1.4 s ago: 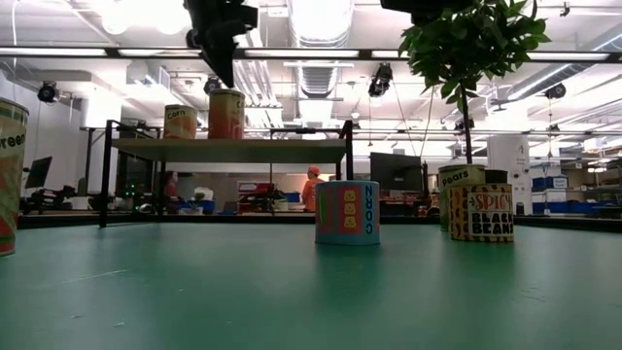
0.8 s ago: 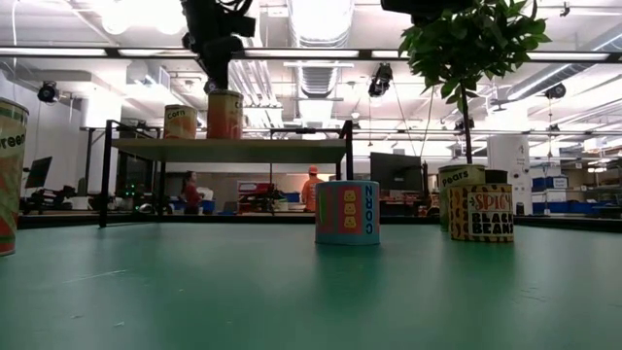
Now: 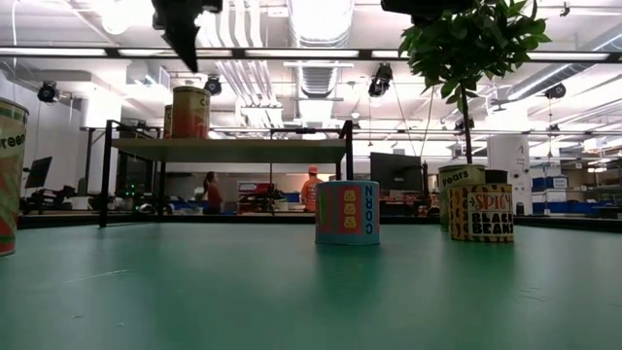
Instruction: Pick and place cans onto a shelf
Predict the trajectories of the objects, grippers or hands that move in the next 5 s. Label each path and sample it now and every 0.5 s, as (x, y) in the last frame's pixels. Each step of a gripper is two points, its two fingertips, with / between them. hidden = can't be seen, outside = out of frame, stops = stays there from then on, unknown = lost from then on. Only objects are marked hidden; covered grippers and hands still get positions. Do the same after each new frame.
robot's left gripper: (196, 72)/(196, 72) (186, 83)/(186, 83) (177, 78)/(177, 78) (185, 80)/(185, 80) (173, 85)/(173, 85) (193, 85)/(193, 85) (184, 87)/(184, 87) (183, 90)/(183, 90) (173, 84)/(173, 84) (193, 88)/(193, 88) (189, 95)/(189, 95)
robot's right gripper: (381, 3)/(381, 3) (381, 3)/(381, 3) (381, 3)/(381, 3) (382, 4)/(382, 4) (383, 7)/(383, 7) (383, 9)/(383, 9) (382, 12)/(382, 13) stops

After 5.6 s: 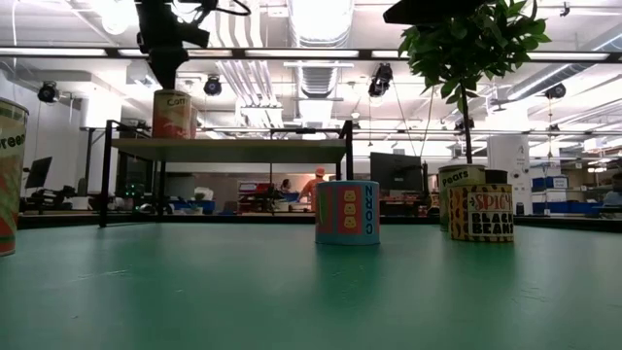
blue corn can: (347, 212) (347, 212) (347, 212) (347, 212) (347, 212) (347, 212) (347, 212) (347, 212) (344, 210) (280, 102) (267, 97)
robot's left gripper: (170, 97)/(170, 97) (167, 100)/(167, 100) (166, 99)/(166, 99) (168, 80)/(168, 80) outside outside outside outside outside outside outside
robot's right gripper: (383, 16)/(383, 16) (383, 16)/(383, 16) (384, 16)/(383, 16) (383, 16)/(383, 16) (378, 46)/(377, 46) (369, 107)/(369, 107) (352, 143)/(348, 148) (359, 173)/(354, 173) (361, 209)/(353, 204) (283, 86)/(289, 99) (244, 74)/(256, 80)

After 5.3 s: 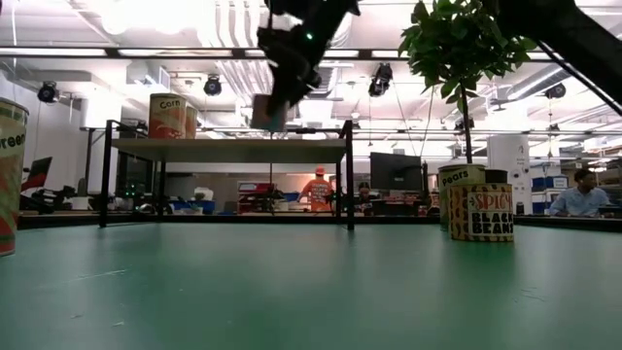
blue corn can: (269, 113) (296, 122) stops
spicy black beans can: (481, 213) (481, 213) (481, 213) (481, 213) (481, 213) (481, 213) (481, 213) (481, 213) (457, 211) (454, 213) (425, 180)
robot's right gripper: (274, 115)/(282, 117) (295, 124)/(303, 127) (295, 125)/(304, 128) (302, 80)/(313, 89) (335, 14)/(336, 40) (432, 110)/(423, 105) (467, 136)/(461, 141) (493, 180)/(483, 183) (495, 183)/(484, 185) (477, 212)/(468, 207) (442, 202)/(437, 198)

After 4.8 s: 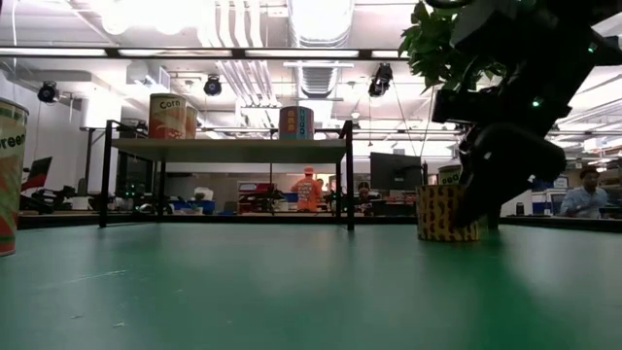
spicy black beans can: (448, 213) (391, 131) hidden hidden (338, 194) (345, 212) stops
robot's left gripper: outside outside outside outside outside (283, 65)/(288, 65) (307, 158)/(308, 159) (314, 177)/(314, 177) (315, 187)/(315, 187) (302, 170)/(302, 170) (334, 148)/(343, 149)
robot's right gripper: (456, 219)/(450, 211) (397, 94)/(382, 122) outside (372, 160)/(341, 166) (370, 198)/(337, 197) (392, 117)/(358, 133) (424, 166)/(417, 170) (393, 184)/(393, 184) (375, 192)/(375, 192) (385, 186)/(385, 186) (373, 106)/(373, 106)

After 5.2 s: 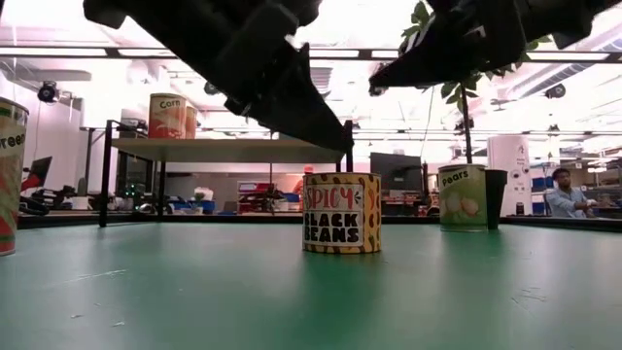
spicy black beans can: (341, 213) (341, 213) (336, 204) (330, 195) (303, 158) (246, 87) (245, 110) (262, 120) (262, 131) stops
robot's left gripper: (334, 141)/(348, 142) (332, 151)/(352, 148) (342, 179)/(361, 182) (343, 198)/(362, 205) (297, 122)/(320, 120) (236, 85)/(258, 83) (239, 100)/(258, 103) (256, 117)/(275, 116) (258, 124)/(279, 125) (256, 88)/(277, 86) outside
robot's right gripper: (373, 76)/(373, 76) (385, 79)/(385, 79) (386, 80)/(386, 80) (387, 81)/(386, 81) (389, 86)/(388, 86) (388, 84)/(388, 85) (388, 85)/(388, 85) (388, 86)/(388, 86) (388, 87)/(388, 87) (383, 84)/(383, 84) (347, 34)/(347, 34)

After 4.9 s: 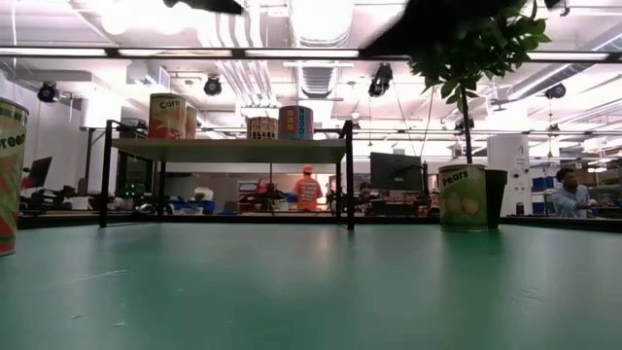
spicy black beans can: (262, 131) (262, 131) (262, 131) (262, 131) (271, 132) (280, 132) (289, 132) (295, 132) hidden hidden hidden
robot's left gripper: (243, 10)/outside outside outside outside outside outside outside outside outside outside outside
robot's right gripper: (357, 47)/(357, 47) (298, 26)/(298, 26) (263, 74)/(264, 74) (260, 123)/(260, 123) (267, 128)/(267, 128) (277, 130)/(277, 130) (289, 131)/(289, 131) (296, 130)/(296, 130) (297, 125)/(297, 125) (295, 77)/(296, 77) outside

